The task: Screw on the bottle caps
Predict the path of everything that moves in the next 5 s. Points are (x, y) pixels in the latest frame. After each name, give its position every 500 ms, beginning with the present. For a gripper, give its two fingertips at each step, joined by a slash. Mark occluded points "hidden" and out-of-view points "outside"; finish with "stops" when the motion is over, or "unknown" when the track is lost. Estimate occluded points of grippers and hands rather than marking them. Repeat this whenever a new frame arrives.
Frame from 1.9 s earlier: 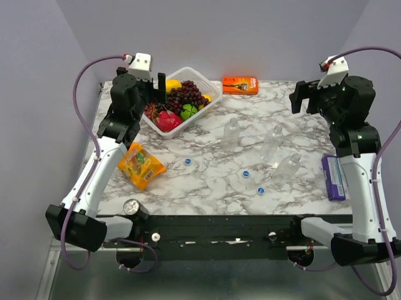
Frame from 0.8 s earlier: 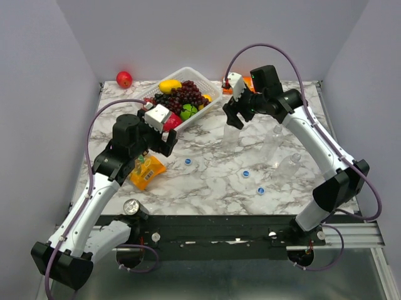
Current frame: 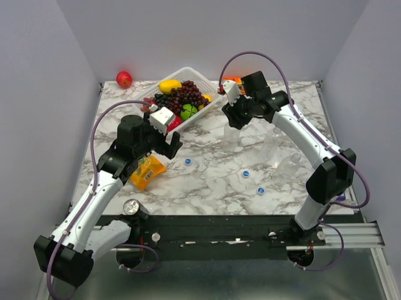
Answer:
clear plastic bottle: (231, 135) (227, 132) (221, 136) (219, 139) (217, 141) (213, 139) (189, 125) (179, 122) stops
robot's left gripper: (165, 129)/(183, 143) (188, 140)/(201, 155) (205, 136)/(216, 153) (212, 139)/(221, 157) (215, 142)/(223, 160) (213, 144)/(219, 157) (188, 129)/(198, 140) (177, 129)/(189, 138) stops
robot's right gripper: (230, 125)/(236, 117) (230, 121)/(232, 118) (224, 125)/(226, 121) (222, 126)/(224, 122) (220, 128)/(221, 124) (219, 130)/(222, 122) (229, 129)/(235, 110) (245, 164)/(245, 150) (246, 175)/(243, 161) (247, 177)/(244, 167) (244, 176)/(242, 168)

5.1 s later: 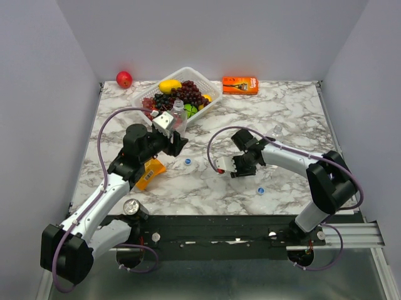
clear plastic bottle: (178, 122) (192, 145) (189, 149) (175, 142) (174, 142) (178, 145) (197, 155) (208, 160) stops
robot's left gripper: (176, 130)/(188, 139) (189, 147)/(197, 159) (189, 149)/(198, 162) (172, 149)/(183, 157) (172, 149)/(184, 158) (173, 151)/(184, 159) (198, 162)/(203, 176) (209, 158)/(214, 172) stops
robot's right gripper: (244, 175)/(242, 168) (234, 138)/(234, 133) (241, 171)/(241, 158) (244, 175)/(242, 163) (243, 173)/(242, 162) (243, 170)/(242, 164) (235, 137)/(235, 129) (225, 155)/(223, 148) (225, 151)/(223, 143) (220, 149)/(218, 141) (217, 152)/(214, 145)

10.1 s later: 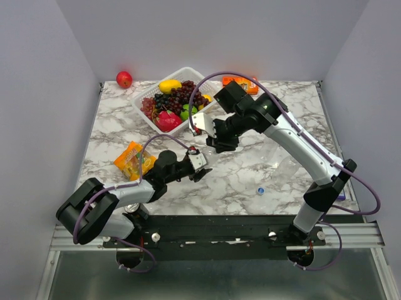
clear plastic bottle: (207, 158) (205, 155) (203, 152) (203, 152) (204, 151) (210, 158) (217, 165) (217, 164) (215, 163) (212, 159) (211, 153)
robot's left gripper: (206, 155)/(213, 168) (201, 154)/(209, 166) (191, 149)/(201, 160) (192, 148)/(202, 159) (196, 148)/(206, 159) (208, 163)/(213, 177) (214, 165)/(217, 178) (214, 164)/(217, 178) (214, 164)/(218, 176) (211, 160)/(216, 172) (209, 156)/(214, 168)
robot's right gripper: (217, 151)/(216, 144) (214, 149)/(214, 143) (210, 145)/(212, 140) (210, 142)/(212, 136) (206, 134)/(212, 119) (239, 161)/(236, 141) (232, 165)/(225, 145) (231, 166)/(223, 146) (230, 163)/(224, 143) (235, 166)/(230, 146) (232, 149)/(232, 127)

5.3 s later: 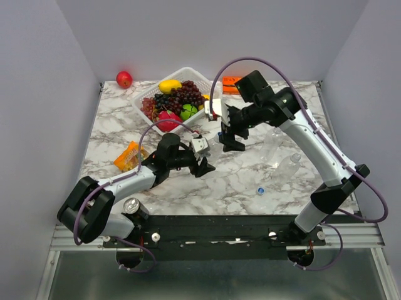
clear plastic bottle: (211, 150) (211, 151) (210, 151) (210, 152) (212, 155) (212, 153) (210, 149) (208, 143) (209, 138) (213, 135) (224, 124)
robot's left gripper: (211, 155)/(216, 168) (213, 155)/(217, 168) (208, 151)/(214, 161) (206, 157)/(209, 171) (208, 157)/(210, 171) (209, 155)/(211, 170) (198, 146)/(204, 159) (188, 133)/(196, 145) (201, 138)/(210, 150) (208, 144)/(217, 155) (189, 139)/(205, 150)
robot's right gripper: (223, 150)/(222, 128) (222, 158)/(219, 137) (232, 166)/(231, 146) (229, 150)/(225, 129) (231, 160)/(222, 142) (227, 154)/(223, 145) (218, 142)/(218, 136) (214, 131)/(217, 129) (213, 123)/(217, 117) (215, 124)/(216, 121) (230, 97)/(233, 93)

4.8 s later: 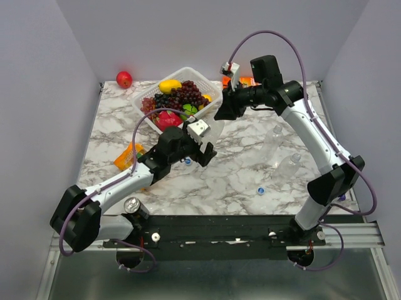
clear plastic bottle: (214, 133) (241, 112) stops
clear plastic bottle: (286, 170) (286, 170) (286, 170) (286, 170) (286, 170) (286, 170) (286, 170) (276, 163) (265, 156) (250, 150) (232, 145)
robot's left gripper: (202, 138)/(216, 152) (187, 140)/(204, 150) (187, 140)/(203, 151) (187, 141)/(203, 152) (189, 141)/(205, 153) (190, 140)/(205, 152) (193, 139)/(208, 151) (197, 141)/(211, 154) (200, 143)/(213, 158) (214, 149)/(221, 169) (220, 149)/(228, 168)
robot's right gripper: (217, 115)/(219, 111) (240, 97)/(244, 94) (240, 102)/(244, 99) (239, 104)/(244, 99) (239, 105)/(247, 98) (244, 96)/(257, 84) (282, 156)/(293, 147) (289, 165)/(299, 157) (292, 160)/(297, 156) (261, 140)/(264, 134) (240, 134)/(241, 128)

